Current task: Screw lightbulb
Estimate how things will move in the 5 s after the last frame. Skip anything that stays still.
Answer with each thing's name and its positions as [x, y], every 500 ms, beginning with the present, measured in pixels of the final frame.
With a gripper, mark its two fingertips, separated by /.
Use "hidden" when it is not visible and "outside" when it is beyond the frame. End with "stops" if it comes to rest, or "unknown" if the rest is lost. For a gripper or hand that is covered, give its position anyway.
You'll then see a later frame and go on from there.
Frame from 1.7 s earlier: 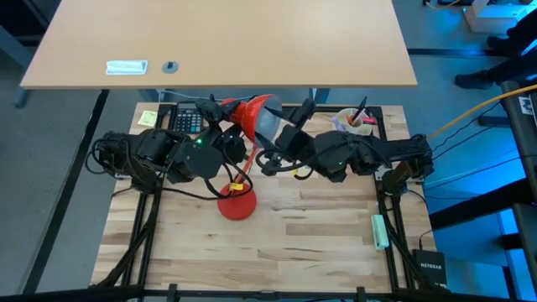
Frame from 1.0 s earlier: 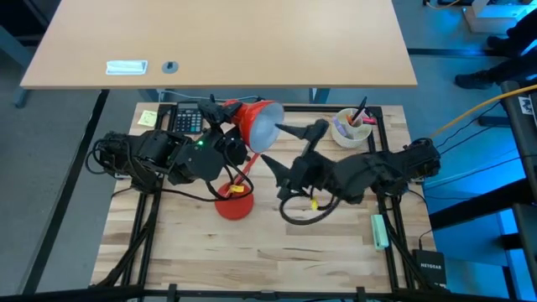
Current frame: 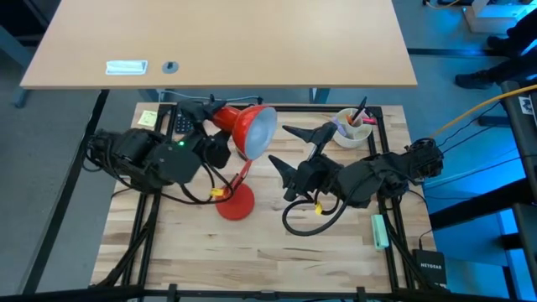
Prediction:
red desk lamp: [247, 161] [248, 160] [248, 159] [248, 159] [248, 159] [249, 159] [251, 160] [257, 163] stops
white light bulb: [253, 131] [257, 127] [258, 125] [258, 124] [258, 123] [259, 124] [264, 126] [273, 130] stops
robot's left gripper: [225, 99]/[233, 121] [227, 101]/[235, 125] [215, 101]/[225, 123] [209, 155]/[215, 182] [205, 186]/[212, 209] [203, 197]/[214, 214] [215, 199]/[226, 212] [222, 197]/[231, 211] [221, 198]/[228, 214] [222, 174]/[227, 194] [210, 104]/[222, 131]
robot's right gripper: [270, 155]/[284, 127] [271, 155]/[284, 127] [273, 156]/[287, 127] [295, 174]/[303, 145] [297, 183]/[304, 155] [286, 208]/[291, 185] [285, 220]/[288, 199] [287, 217]/[289, 197] [287, 219]/[289, 198] [285, 224]/[286, 202] [298, 199]/[301, 175]

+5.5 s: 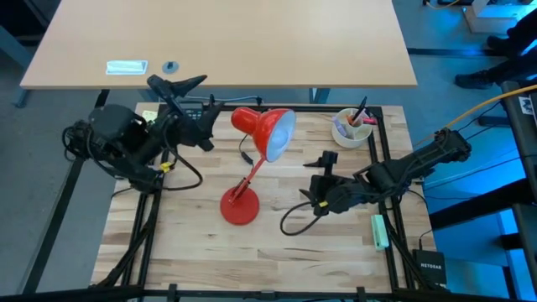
robot's left gripper: [207, 74]/[223, 100] [209, 85]/[224, 110] [209, 86]/[227, 116] [218, 104]/[231, 132] [242, 110]/[246, 132] [245, 101]/[251, 123] [248, 107]/[251, 122] stops
robot's right gripper: [301, 190]/[304, 166] [302, 195]/[304, 171] [301, 196]/[303, 172] [301, 196]/[303, 172] [301, 196]/[303, 172] [302, 198]/[303, 174] [302, 202]/[302, 178] [307, 186]/[309, 158] [299, 163]/[303, 140] [281, 148]/[290, 128] [268, 149]/[279, 130]

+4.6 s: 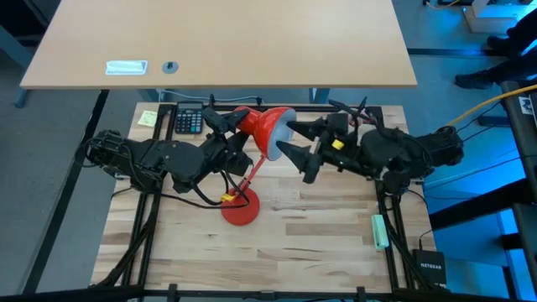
robot's right gripper: [277, 145]/[288, 126] [268, 148]/[279, 129] [268, 142]/[277, 128] [268, 146]/[277, 127] [271, 148]/[275, 129] [276, 139]/[273, 132] [275, 142]/[273, 133] [273, 146]/[271, 136] [273, 145]/[271, 129] [289, 159]/[299, 128] [288, 163]/[299, 134]

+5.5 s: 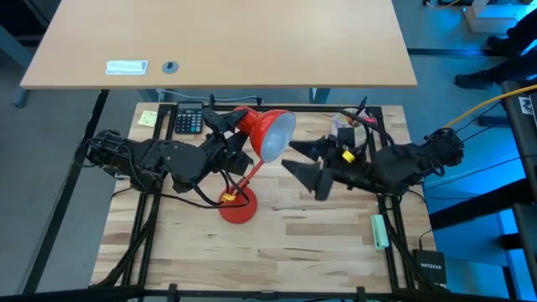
robot's right gripper: [282, 163]/[290, 145] [269, 155]/[279, 142] [260, 149]/[270, 138] [258, 148]/[267, 137] [259, 150]/[266, 137] [261, 153]/[268, 128] [266, 145]/[269, 125] [273, 134]/[270, 124] [271, 136]/[270, 125] [275, 139]/[278, 119] [298, 158]/[308, 128]

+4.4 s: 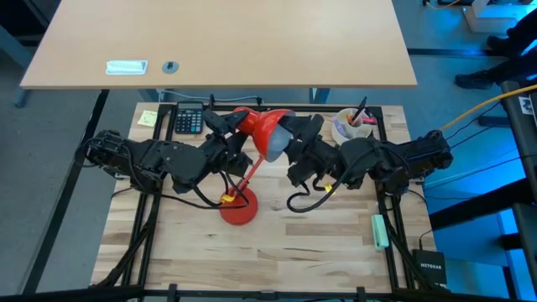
white light bulb: [273, 135] [272, 136] [271, 136] [271, 136] [271, 136] [271, 136] [272, 136] [272, 137] [272, 138] [272, 138] [294, 148]
robot's right gripper: [273, 136]/[274, 118] [299, 152]/[309, 124] [287, 184]/[291, 152] [294, 158]/[305, 136] [284, 158]/[293, 143] [271, 145]/[283, 133] [260, 145]/[272, 133] [262, 143]/[271, 134] [262, 148]/[271, 130] [268, 142]/[273, 122] [277, 140]/[276, 127]

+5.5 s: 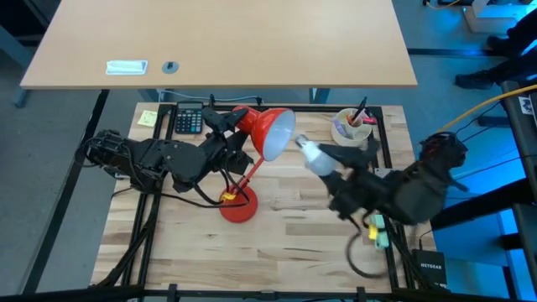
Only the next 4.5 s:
red desk lamp: [257, 164] [257, 164] [257, 164] [256, 164] [249, 158] [249, 148] [254, 134] [256, 126] stops
white light bulb: [316, 157] [318, 169] [319, 181] [320, 185] [318, 186] [318, 186] [318, 185] [318, 185] [318, 186] [316, 191]
robot's left gripper: [248, 111]/[251, 126] [247, 110]/[251, 126] [247, 110]/[251, 126] [245, 108]/[249, 125] [233, 101]/[243, 124] [207, 92]/[223, 118] [220, 119]/[230, 146] [234, 150]/[241, 168] [236, 154]/[242, 173] [237, 156]/[244, 174]
robot's right gripper: [309, 163]/[316, 146] [326, 178]/[334, 160] [315, 191]/[321, 178] [314, 191]/[321, 179] [313, 192]/[320, 180] [312, 191]/[319, 180] [312, 191]/[319, 180] [312, 189]/[318, 177] [311, 190]/[318, 178] [311, 198]/[318, 184]

